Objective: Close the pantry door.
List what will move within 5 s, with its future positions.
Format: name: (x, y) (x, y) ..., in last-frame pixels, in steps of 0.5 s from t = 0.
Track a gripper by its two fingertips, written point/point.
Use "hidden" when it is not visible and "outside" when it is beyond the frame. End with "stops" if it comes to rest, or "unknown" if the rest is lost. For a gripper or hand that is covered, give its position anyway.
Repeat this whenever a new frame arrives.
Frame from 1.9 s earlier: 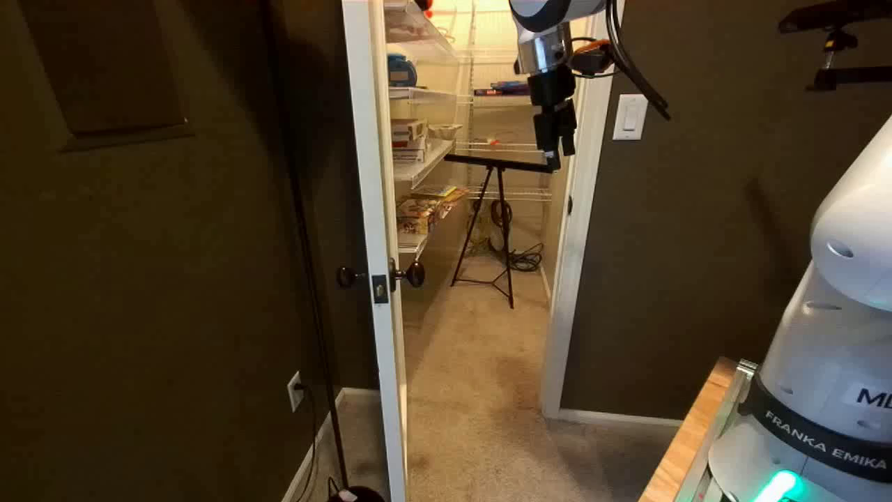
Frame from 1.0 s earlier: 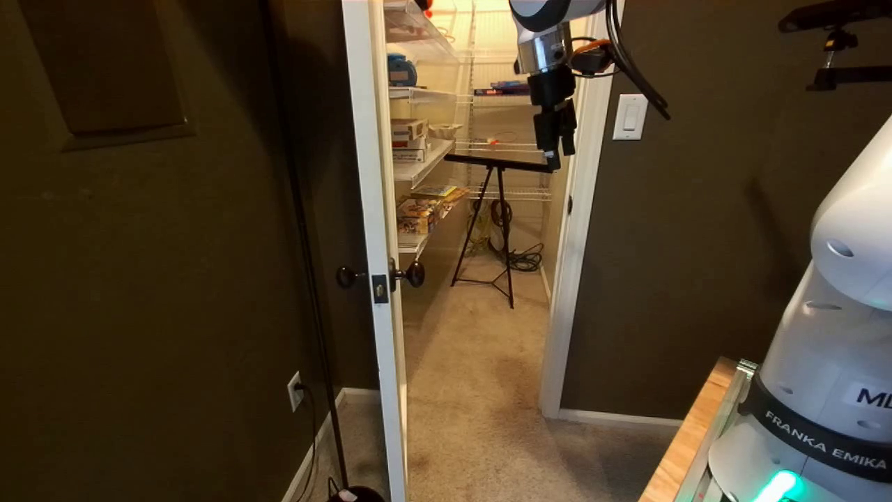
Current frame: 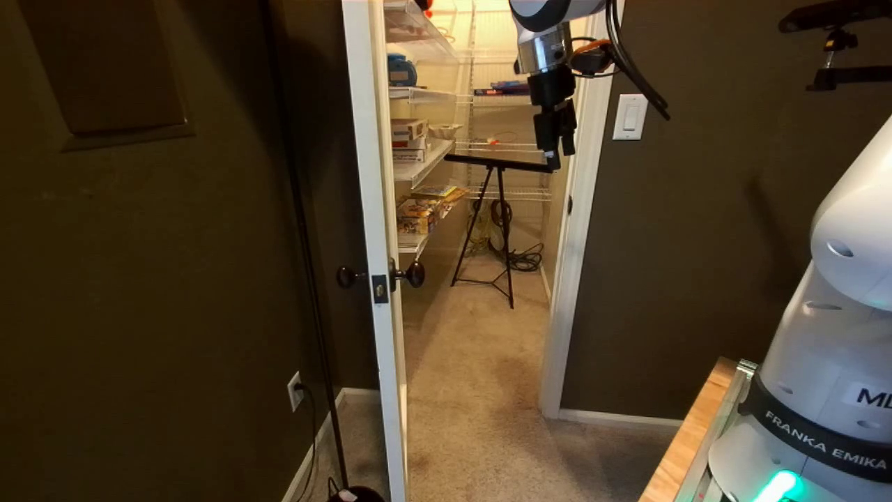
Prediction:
gripper: (571, 153)/(557, 168) (571, 153)/(557, 168) (566, 144)/(550, 160) (549, 113)/(536, 139) (508, 87)/(500, 125) (470, 77)/(466, 124) (470, 77)/(465, 125) (415, 63)/(416, 119) (357, 35)/(359, 98) (342, 30)/(340, 93) (353, 45)/(351, 106)

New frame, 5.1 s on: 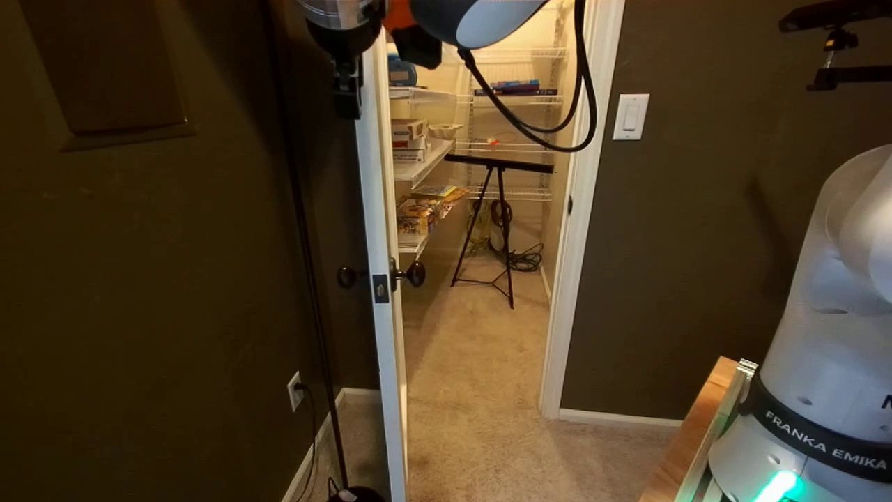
white pantry door: (379, 223) (379, 223) (379, 223) (379, 223) (381, 223) (394, 223) (429, 223) (451, 221) (461, 220) (467, 217) (471, 215)
gripper: (353, 46)/(351, 106) (338, 40)/(337, 104) (317, 16)/(318, 84) (323, 35)/(324, 98) (338, 43)/(337, 103) (371, 43)/(368, 102) (430, 40)/(425, 95) (486, 38)/(477, 90) (530, 39)/(521, 89) (552, 44)/(549, 92) (567, 34)/(567, 81)

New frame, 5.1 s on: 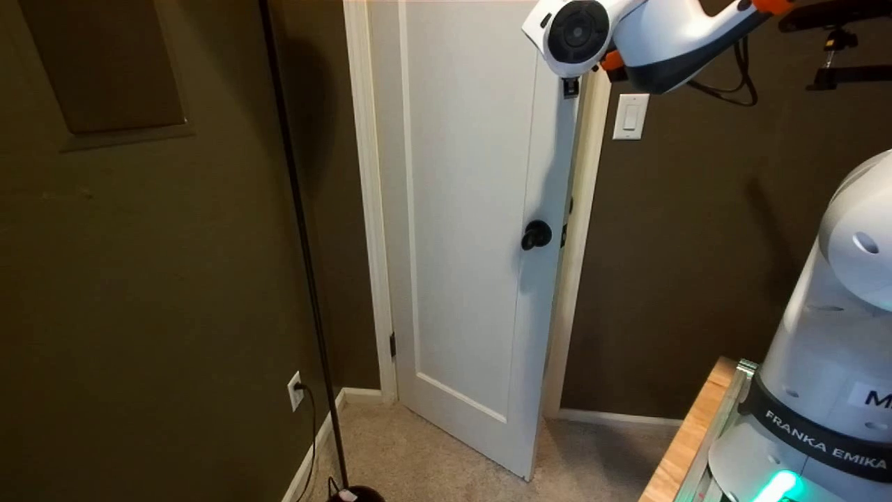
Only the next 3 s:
gripper: (569, 33)/(568, 80) (581, 34)/(574, 79) (586, 48)/(579, 90) (584, 47)/(577, 88) (535, 86)/(532, 127) (526, 142)/(522, 183) (529, 144)/(524, 185)

